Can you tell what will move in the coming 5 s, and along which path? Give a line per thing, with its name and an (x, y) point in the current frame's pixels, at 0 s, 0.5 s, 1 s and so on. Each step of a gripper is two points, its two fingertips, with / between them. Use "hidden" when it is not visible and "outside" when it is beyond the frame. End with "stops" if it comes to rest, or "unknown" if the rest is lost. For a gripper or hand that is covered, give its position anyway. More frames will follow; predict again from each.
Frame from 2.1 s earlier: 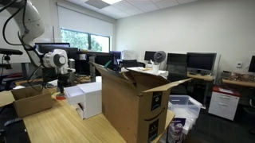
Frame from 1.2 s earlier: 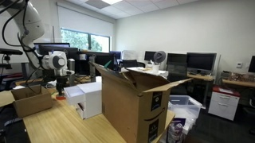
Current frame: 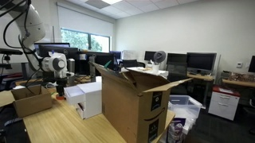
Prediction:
orange tape roll: (61, 97) (59, 97) (59, 96) (59, 94) (61, 89) (64, 84) (68, 81) (70, 79) (72, 79) (74, 80) (75, 82)
gripper: (66, 99)/(61, 98) (63, 98)/(62, 98) (64, 97)/(63, 97) (64, 95)/(64, 95) (65, 90)/(65, 90) (70, 84)/(69, 84) (74, 81)/(73, 81) (77, 80)/(76, 80) (78, 79)/(77, 79) (80, 80)/(79, 80) (82, 83)/(82, 83)

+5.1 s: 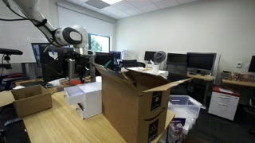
orange tape roll: (76, 82) (75, 82) (72, 83) (69, 84) (66, 85) (63, 86) (63, 88) (65, 88) (67, 88) (68, 88) (69, 89)
gripper: (83, 83)/(82, 83) (82, 83)/(81, 83) (79, 84)/(78, 84) (74, 87)/(74, 86) (70, 88)/(69, 88) (67, 89)/(67, 89) (67, 91)/(67, 91) (70, 91)/(69, 91) (71, 91)/(70, 91) (72, 91)/(71, 91) (73, 91)/(72, 91)

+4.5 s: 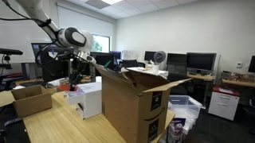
orange tape roll: (68, 88) (69, 89) (71, 90) (72, 91) stops
gripper: (72, 91)/(71, 91) (73, 91)/(72, 91) (74, 93)/(71, 92) (76, 93)/(71, 91) (79, 91)/(73, 89) (80, 86)/(74, 84) (77, 80)/(71, 79) (71, 83)/(66, 81) (67, 86)/(64, 84) (66, 88)/(63, 86) (66, 89)/(64, 87)

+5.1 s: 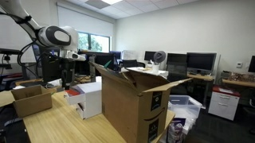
orange tape roll: (73, 93) (74, 93) (75, 94) (75, 94) (75, 94) (75, 94) (76, 94) (78, 93) (81, 92) hidden hidden
small white drawer: (76, 95) (76, 95) (76, 95) (76, 95) (76, 95) (76, 95) (77, 94) (79, 94) (82, 94) (84, 93) (87, 92)
gripper: (67, 90)/(64, 88) (69, 91)/(67, 89) (72, 90)/(69, 89) (73, 89)/(70, 87) (72, 88)/(69, 86) (65, 91)/(63, 89) (60, 95)/(58, 92) (64, 97)/(62, 93) (69, 97)/(67, 93) (74, 95)/(72, 90) (77, 94)/(75, 90)

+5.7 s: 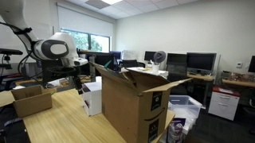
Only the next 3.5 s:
gripper: (80, 94)/(78, 89) (85, 91)/(82, 87) (87, 91)/(84, 86) (82, 89)/(79, 85) (79, 84)/(74, 82) (76, 82)/(70, 80) stops

